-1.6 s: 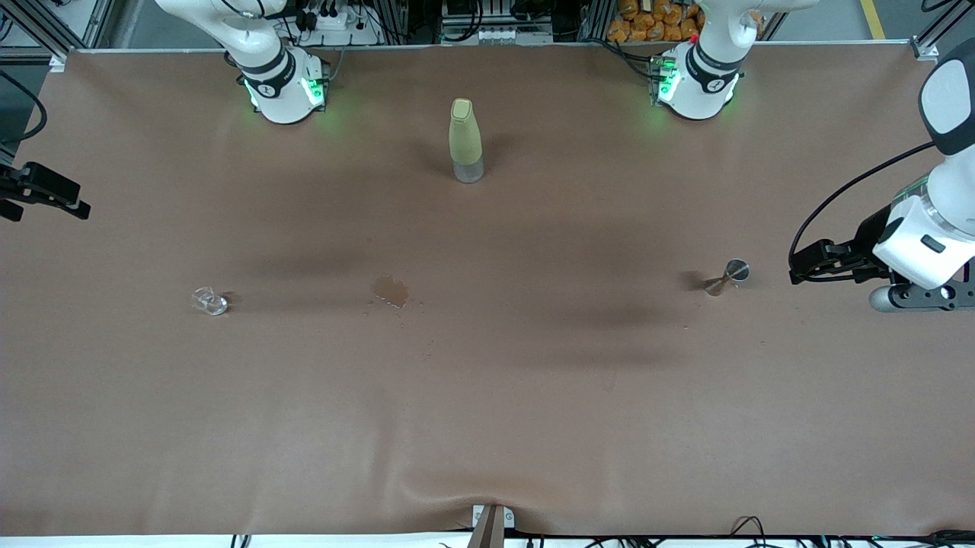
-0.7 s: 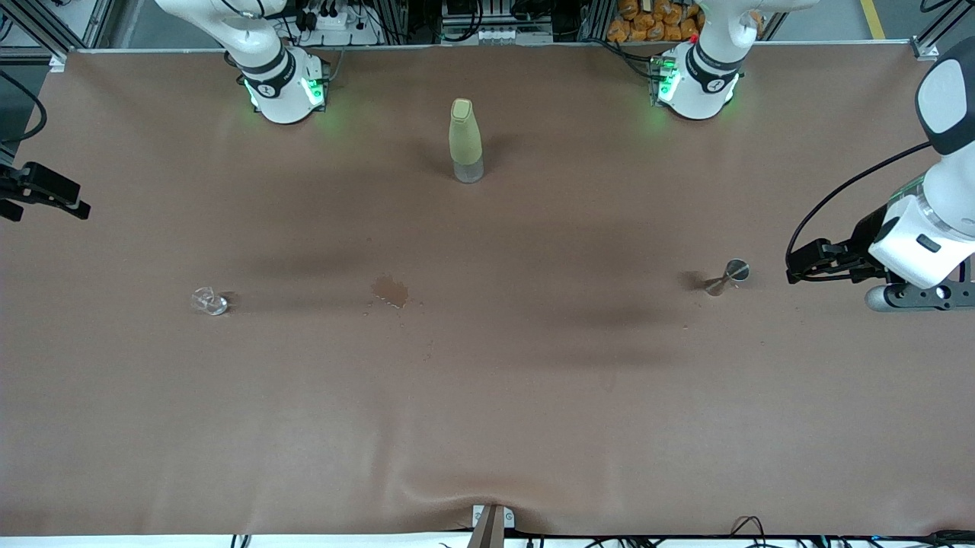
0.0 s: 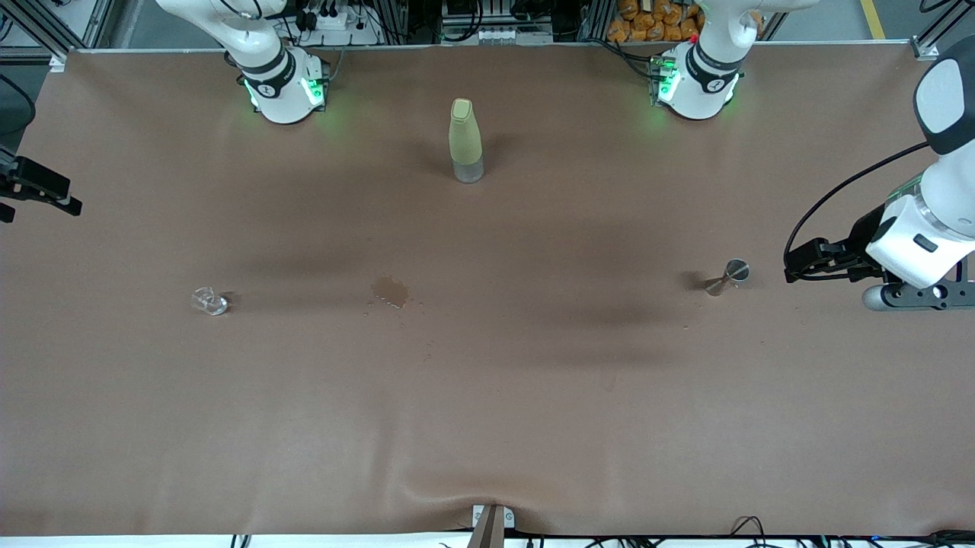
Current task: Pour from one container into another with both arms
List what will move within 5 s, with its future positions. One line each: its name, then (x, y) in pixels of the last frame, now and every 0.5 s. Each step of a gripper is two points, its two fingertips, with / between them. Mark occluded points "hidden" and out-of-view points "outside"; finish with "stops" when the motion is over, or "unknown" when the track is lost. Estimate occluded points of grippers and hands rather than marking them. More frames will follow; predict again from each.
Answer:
robot's left gripper: (789, 278)/(847, 277) (790, 278)/(847, 277) (788, 278)/(846, 277) (782, 276)/(840, 276) (787, 272)/(847, 279) (801, 273)/(842, 299) (789, 277)/(815, 314) (791, 281)/(801, 323) (762, 279)/(763, 323) (752, 272)/(751, 315) (745, 267)/(743, 307)
robot's right gripper: (16, 217)/(78, 210) (18, 227)/(69, 205) (19, 221)/(52, 185) (46, 248)/(66, 203) (88, 276)/(98, 229) (113, 303)/(124, 258) (135, 320)/(147, 277) (170, 321)/(180, 281) (185, 319)/(195, 280) (204, 320)/(213, 282) (206, 321)/(215, 283)

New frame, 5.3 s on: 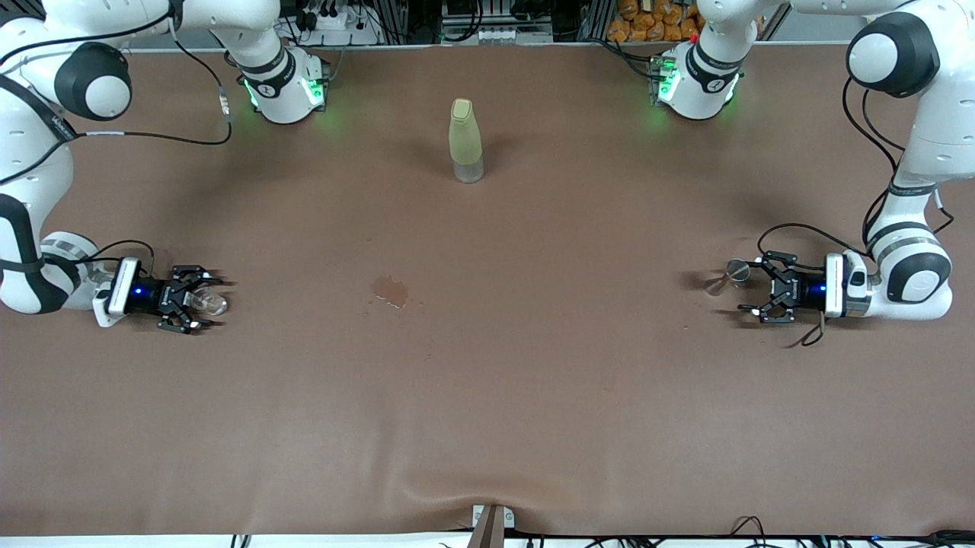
small clear glass: (210, 301) (210, 301) (210, 301) (210, 301) (209, 301) (209, 303) (195, 306) (174, 312) (182, 319) (191, 326) (200, 333)
metal jigger: (728, 277) (728, 277) (728, 277) (728, 279) (728, 282) (727, 283) (721, 289) (666, 302) (587, 296) (507, 290) (427, 283)
robot's left gripper: (741, 266)/(739, 305) (729, 270)/(727, 299) (719, 272)/(718, 296) (719, 273)/(717, 295) (718, 277)/(718, 291) (717, 279)/(717, 288) (713, 285)/(712, 294) (662, 303)/(661, 312) (549, 306)/(549, 315) (460, 292)/(460, 302) (424, 285)/(424, 294)
robot's right gripper: (211, 321)/(220, 283) (209, 322)/(218, 284) (211, 317)/(219, 284) (211, 315)/(218, 285) (214, 311)/(219, 291) (211, 313)/(217, 293) (203, 315)/(208, 294) (183, 323)/(188, 299) (185, 343)/(191, 318) (191, 353)/(197, 326) (209, 351)/(217, 323)

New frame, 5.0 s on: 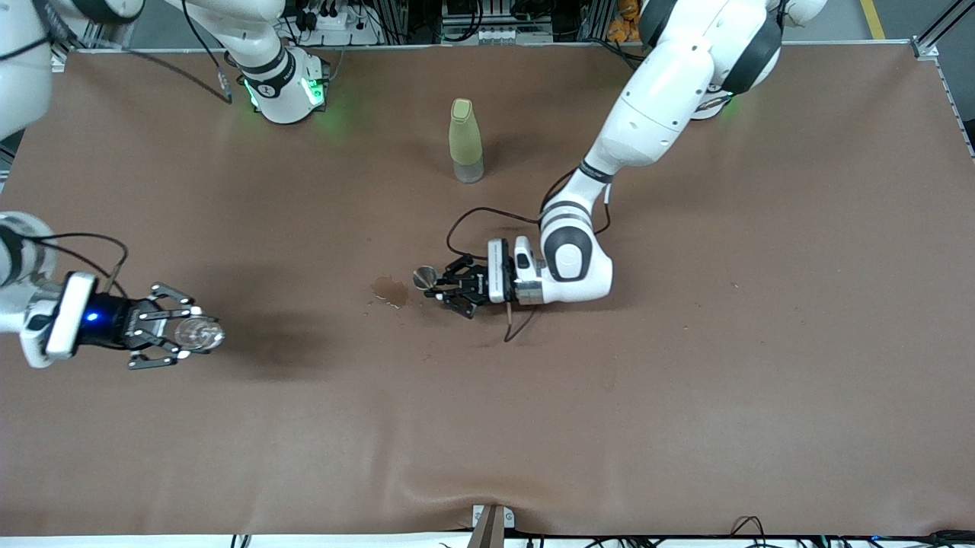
small clear glass: (200, 333) (270, 305) (340, 276) (372, 256) (382, 248) (385, 245) (389, 241) (394, 238) stops
robot's left gripper: (424, 285)/(424, 294) (407, 276)/(407, 285) stops
robot's right gripper: (209, 351)/(217, 323) (297, 327)/(304, 301) (359, 292)/(366, 267) (385, 271)/(391, 246) (396, 264)/(401, 239) (400, 257)/(402, 233) (403, 252)/(405, 228) (411, 248)/(412, 226) stops

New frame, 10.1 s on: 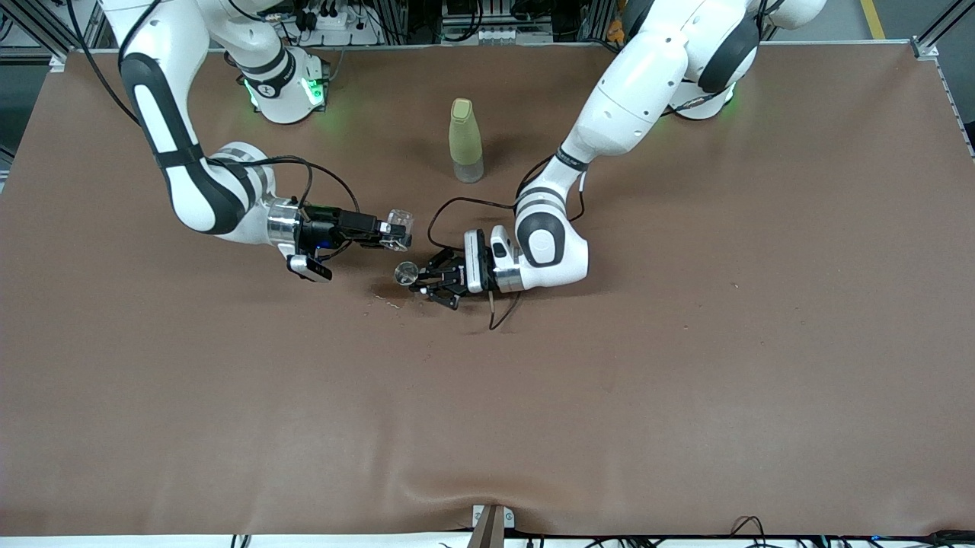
small clear glass: (398, 231) (389, 236) (380, 240) (304, 257) (211, 266) (172, 265) (188, 270) (210, 275) (210, 280) (215, 283) (218, 286)
metal jigger: (410, 280) (420, 291) (431, 303) (499, 319) (597, 313) (690, 298) (718, 287) (718, 281) (719, 280) stops
robot's left gripper: (408, 279)/(408, 288) (408, 281)/(409, 289) (428, 304)/(429, 313) (493, 323)/(494, 332) (587, 313)/(588, 323) (682, 297)/(684, 307) (714, 286)/(716, 295) (711, 279)/(712, 288) (712, 278)/(714, 287) (712, 276)/(714, 289) (718, 269)/(723, 296)
robot's right gripper: (414, 240)/(408, 232) (413, 240)/(408, 232) (397, 250)/(392, 238) (319, 268)/(315, 248) (234, 277)/(233, 253) (183, 277)/(185, 254) (193, 282)/(196, 261) (218, 284)/(220, 263) (217, 289)/(219, 268) (216, 293)/(219, 266) (205, 306)/(210, 266)

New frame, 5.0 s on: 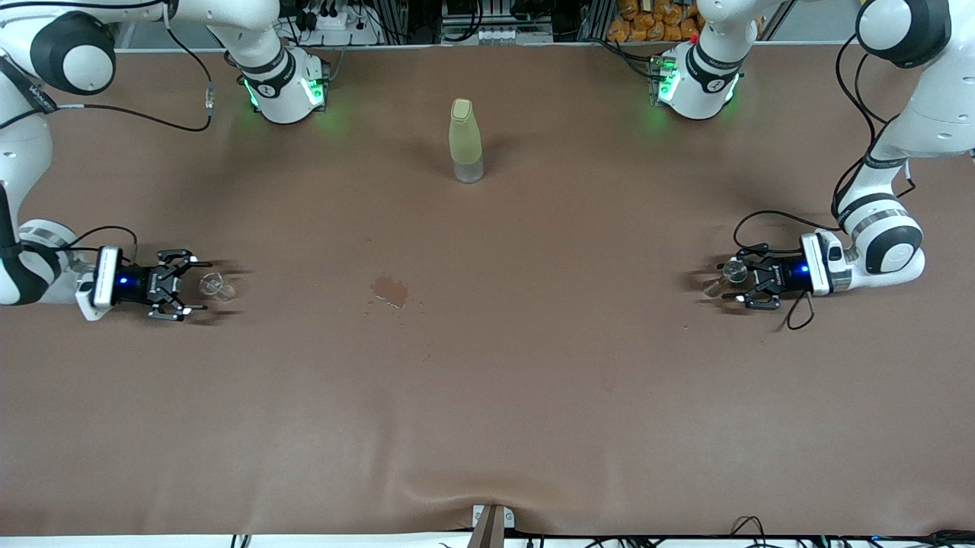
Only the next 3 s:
robot's left gripper: (718, 269)/(723, 296) (761, 263)/(766, 304) (830, 276)/(838, 321) (812, 268)/(837, 305) (762, 264)/(818, 269) (791, 274)/(849, 270) (808, 264)/(868, 258)
robot's right gripper: (205, 306)/(210, 266) (154, 321)/(156, 276) (85, 312)/(93, 271) (59, 299)/(77, 276) (22, 275)/(66, 266) (0, 200)/(60, 194) outside/(44, 171)

